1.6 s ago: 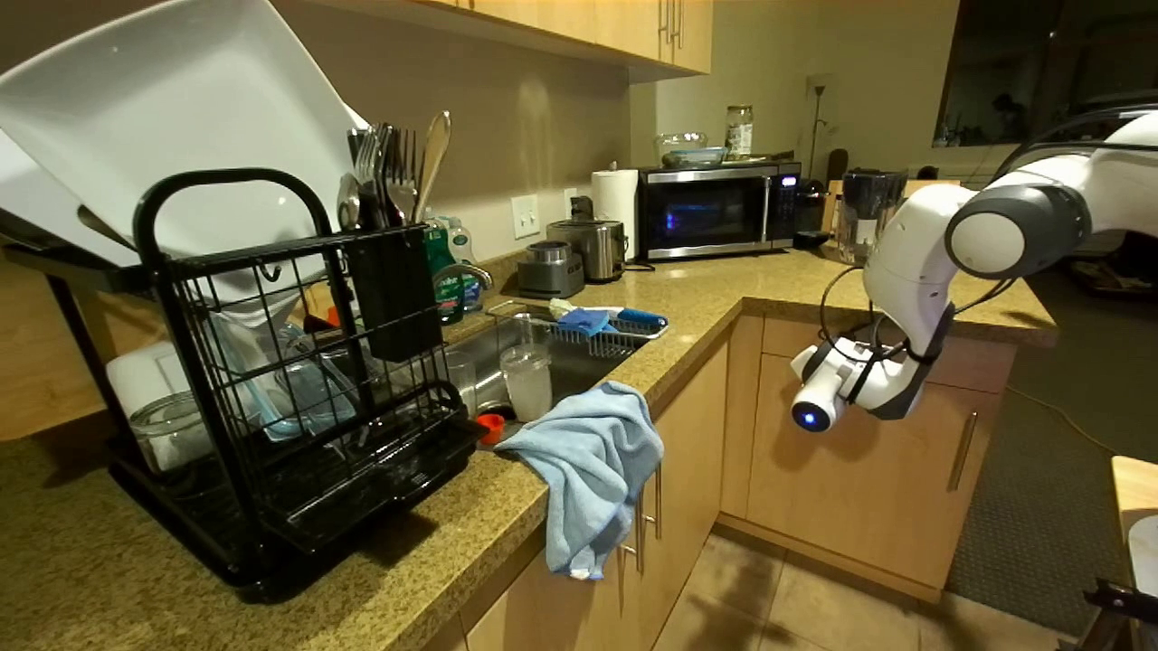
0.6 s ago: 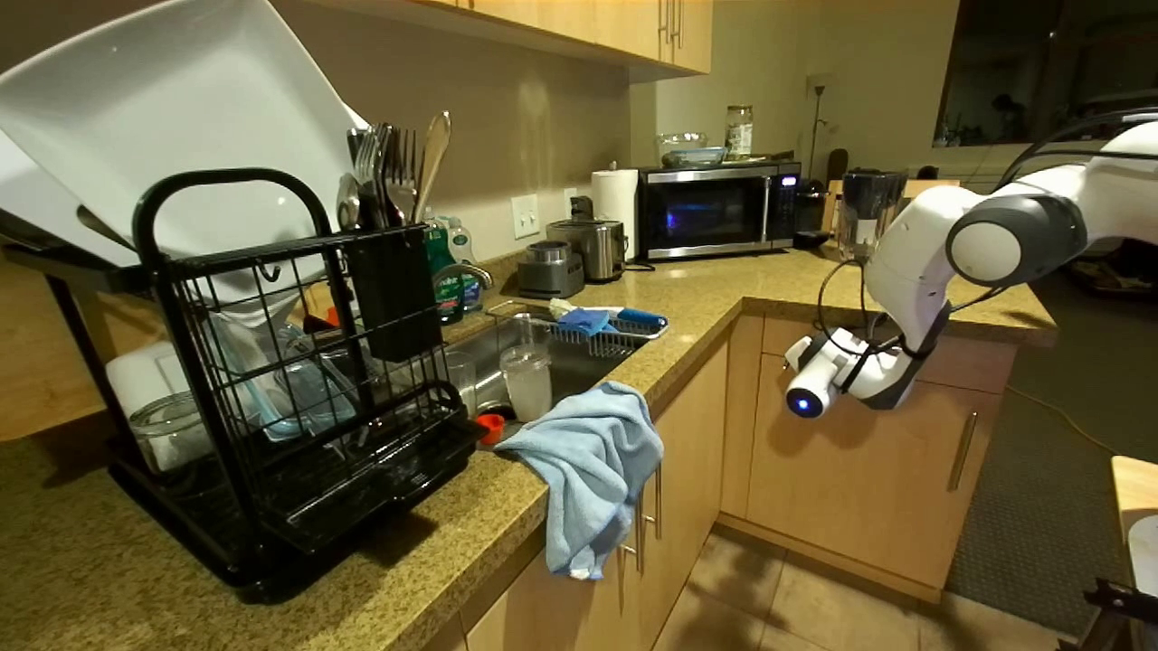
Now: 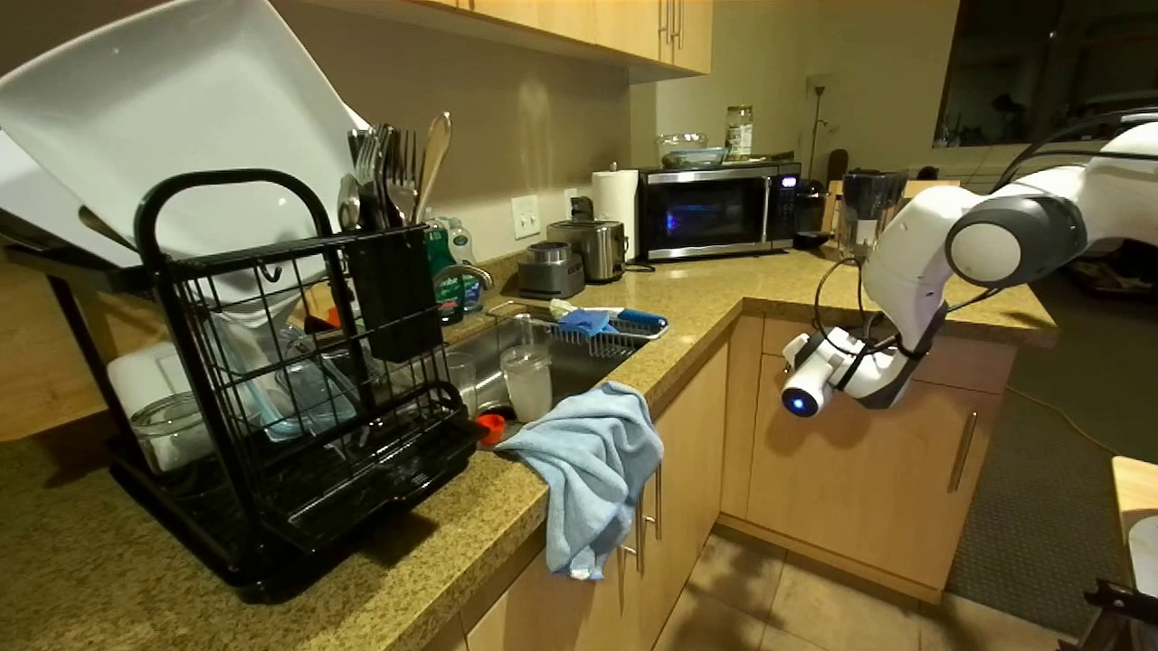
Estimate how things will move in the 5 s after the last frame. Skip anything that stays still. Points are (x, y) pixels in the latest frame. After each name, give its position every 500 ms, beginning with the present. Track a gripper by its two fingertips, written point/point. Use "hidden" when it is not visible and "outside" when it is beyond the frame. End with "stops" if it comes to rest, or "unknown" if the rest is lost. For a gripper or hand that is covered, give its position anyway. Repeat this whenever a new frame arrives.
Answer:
gripper: (843, 334)/(842, 346) (843, 334)/(842, 339) (842, 335)/(841, 340) (830, 338)/(830, 344) (805, 355)/(804, 360) (818, 351)/(815, 371) (845, 344)/(841, 377) (864, 338)/(860, 371) (875, 334)/(870, 366) (878, 337)/(875, 354) (880, 340)/(878, 345)

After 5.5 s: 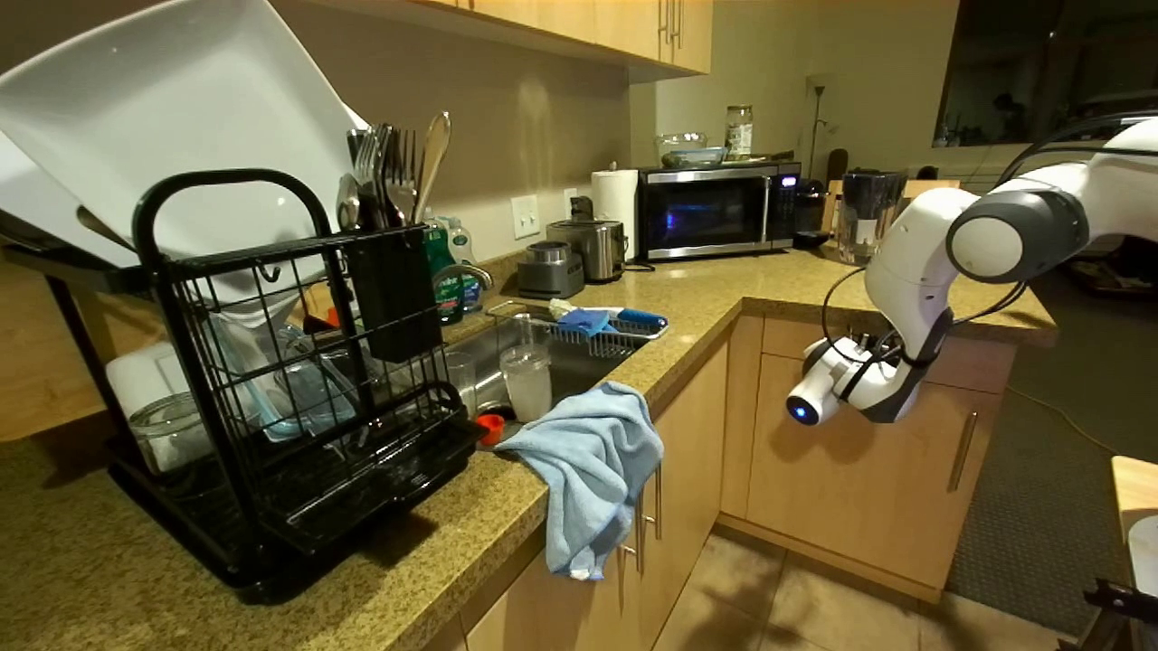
wooden cutlery drawer: (883, 353) (883, 354) (883, 359) (883, 364) (883, 370) (883, 377) (883, 383) (883, 389) stops
gripper: (879, 340)/(878, 345) (878, 343)/(877, 348) (877, 347)/(876, 352) (876, 355)/(875, 360) (873, 365)/(872, 370) (871, 374)/(870, 380) (836, 370)/(831, 390) (822, 354)/(809, 392) (816, 357)/(803, 397) (818, 354)/(808, 392) (836, 344)/(827, 377)

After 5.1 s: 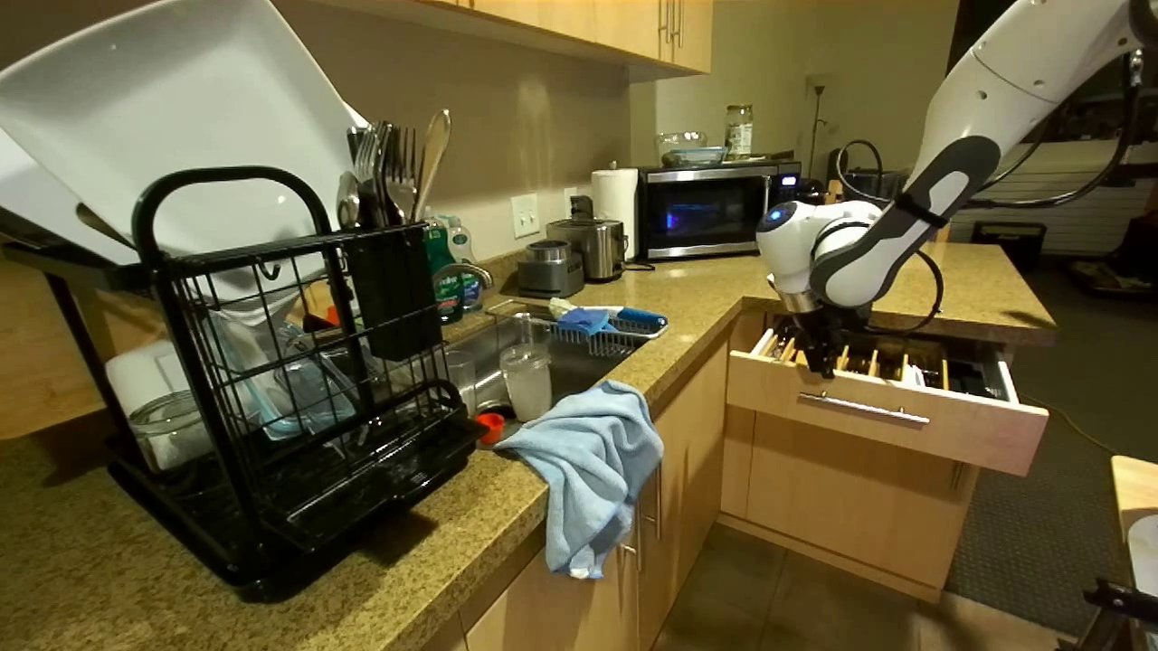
gripper: (838, 342)/(829, 375) (840, 355)/(829, 382) (836, 362)/(825, 385) (835, 366)/(823, 388) (833, 374)/(822, 396) (825, 379)/(816, 400) (819, 383)/(812, 405) (819, 391)/(817, 414) (823, 399)/(822, 423) (823, 399)/(824, 423) (813, 374)/(810, 404)

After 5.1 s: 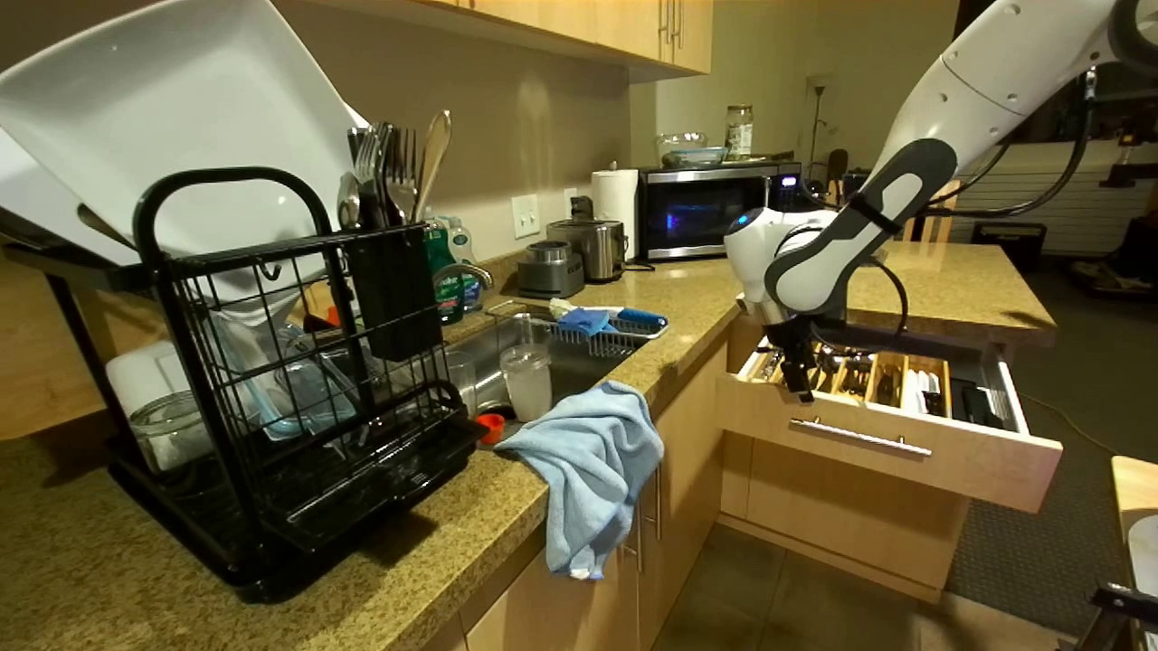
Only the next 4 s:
gripper: (812, 368)/(809, 399) (812, 341)/(803, 375) (822, 307)/(812, 342) (850, 285)/(841, 321) (872, 277)/(870, 313) (897, 282)/(903, 316) (920, 291)/(933, 323) (923, 303)/(933, 336) (923, 303)/(933, 336)

